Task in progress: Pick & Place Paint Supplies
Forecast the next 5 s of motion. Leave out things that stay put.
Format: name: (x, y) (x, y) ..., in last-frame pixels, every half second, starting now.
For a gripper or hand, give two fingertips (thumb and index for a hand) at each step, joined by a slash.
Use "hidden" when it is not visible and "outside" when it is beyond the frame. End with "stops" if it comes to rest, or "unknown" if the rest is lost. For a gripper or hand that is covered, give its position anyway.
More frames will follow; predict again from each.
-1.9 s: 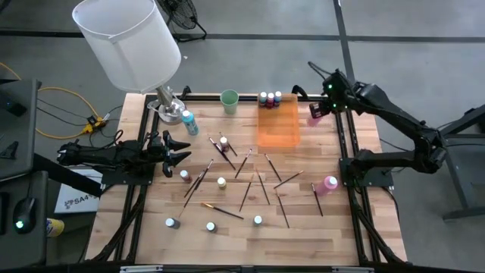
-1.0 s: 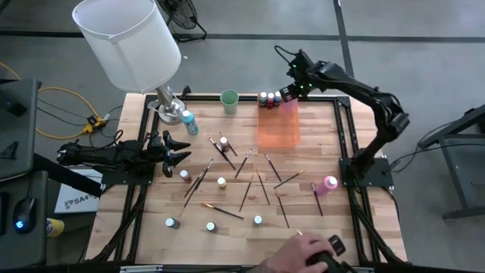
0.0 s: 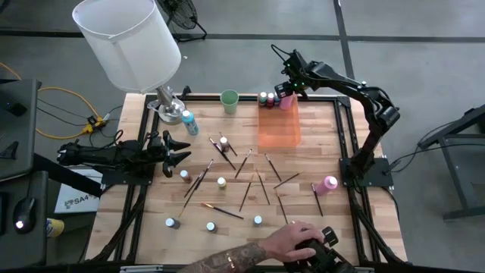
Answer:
hand on the left: (314, 251)/(324, 240) (319, 262)/(328, 255) (323, 271)/(331, 270) outside outside outside outside outside outside outside outside
robot's right gripper: (286, 90)/(292, 88) (283, 89)/(294, 86) (287, 108)/(294, 101) (312, 144)/(316, 133) (328, 164)/(334, 156) (327, 172)/(333, 162) (296, 188)/(294, 174) (269, 214)/(264, 200) (262, 226)/(255, 213) (261, 227)/(255, 214) (259, 225)/(255, 217)

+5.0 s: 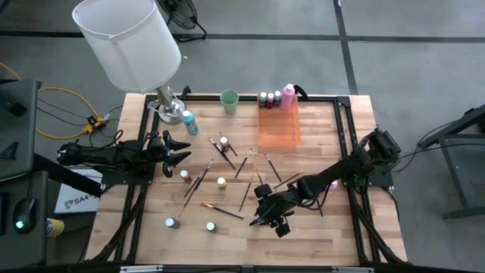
small dark paint bottle with white cap: (258, 221) (257, 218) (262, 179) (270, 130) (268, 113) (265, 110) stops
hand on the left: outside outside outside outside outside (281, 271)/(290, 271) (292, 271)/(303, 270) (300, 271)/(311, 271) (300, 271)/(311, 270) (293, 271)/(303, 271) (285, 271)/(295, 271)
robot's right gripper: (259, 225)/(255, 217) (256, 221)/(254, 215) (259, 183)/(260, 177) (268, 127)/(272, 123) (263, 110)/(267, 107) (263, 108)/(267, 104) (263, 108)/(266, 104) (264, 107)/(267, 103) (263, 106)/(265, 102) (262, 106)/(266, 103) (258, 111)/(261, 109)

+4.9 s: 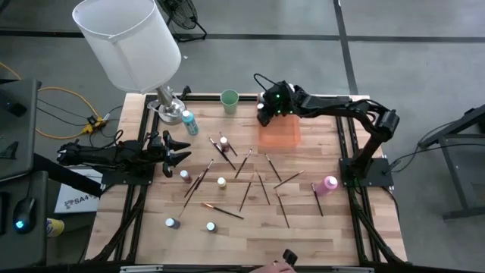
small dark paint bottle with white cap: (262, 110) (266, 105) hidden hidden hidden (271, 125) hidden hidden hidden hidden (267, 111)
robot's right gripper: (257, 110)/(260, 107) (262, 104)/(267, 102) (260, 102)/(265, 100) (261, 101)/(265, 100) (259, 102)/(266, 99) (259, 106)/(266, 103) (268, 132)/(274, 129) (266, 133)/(275, 129) (267, 133)/(275, 129) (270, 133)/(275, 130) (271, 127)/(275, 126)

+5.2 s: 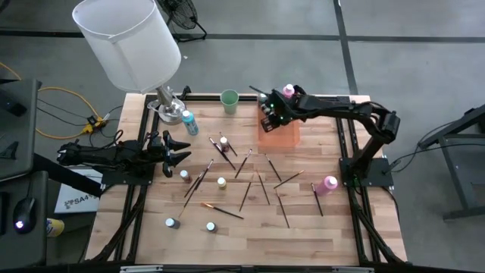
small dark paint bottle with white cap: (267, 111) (271, 104) hidden hidden hidden hidden hidden (276, 131) stops
hand on the left: outside (271, 271)/(283, 271) (262, 271)/(277, 266) (252, 271)/(269, 259) (250, 271)/(266, 257) (245, 271)/(264, 259) (240, 271)/(259, 264) (238, 271)/(255, 266) (245, 271)/(261, 268) (254, 271)/(269, 270) outside
robot's right gripper: (271, 121)/(275, 119) (276, 118)/(280, 116) (281, 119)/(284, 115) (280, 121)/(283, 117) (281, 121)/(283, 117) (278, 121)/(280, 116) (273, 122)/(274, 117) (267, 123)/(268, 115) (271, 130)/(276, 124) (281, 136)/(286, 130) (280, 137)/(285, 131)

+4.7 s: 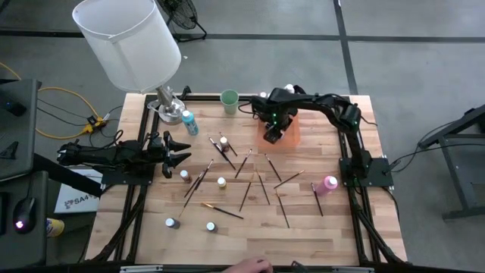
small dark paint bottle with white cap: (276, 131) (274, 127) (273, 122) (269, 122) (264, 124) (259, 125) (252, 130) (250, 129) (249, 127) (248, 124) (246, 124)
robot's left gripper: (191, 148)/(192, 155) (191, 148)/(192, 155) (191, 148)/(192, 155) (191, 146)/(191, 154) (188, 142)/(187, 149) (200, 136)/(203, 143) (236, 113)/(238, 122) (241, 117)/(240, 124) (238, 118)/(236, 124) (238, 119)/(235, 125) (242, 118)/(239, 124)
robot's right gripper: (281, 137)/(285, 131) (281, 137)/(285, 132) (285, 133)/(287, 130) (278, 132)/(280, 129) (277, 133)/(279, 130) (268, 136)/(269, 134) (262, 143)/(262, 142) (261, 137)/(262, 137) (260, 132)/(261, 132) (260, 128)/(261, 128) (255, 129)/(256, 129)

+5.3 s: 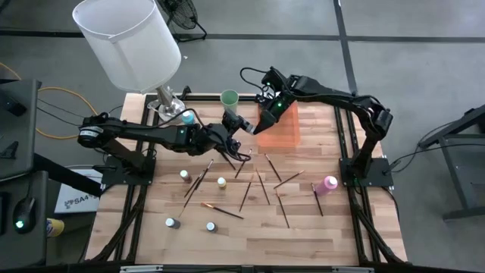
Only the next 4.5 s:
small dark paint bottle with white cap: (244, 125) (243, 127) (242, 129) (242, 127) (246, 123) (253, 119) (261, 115) (264, 114) stops
robot's left gripper: (242, 118)/(239, 124) (241, 119)/(238, 125) (244, 118)/(239, 126) (241, 119)/(240, 124) (243, 120)/(244, 126) (255, 116)/(257, 122) (261, 113)/(262, 119) stops
robot's right gripper: (254, 134)/(254, 133) (252, 137)/(253, 136) (252, 136)/(252, 136) (252, 132)/(252, 131) (262, 116)/(262, 113) (274, 112)/(273, 105) (273, 118)/(270, 106) (268, 116)/(266, 105) (269, 114)/(268, 108) (269, 114)/(268, 109)

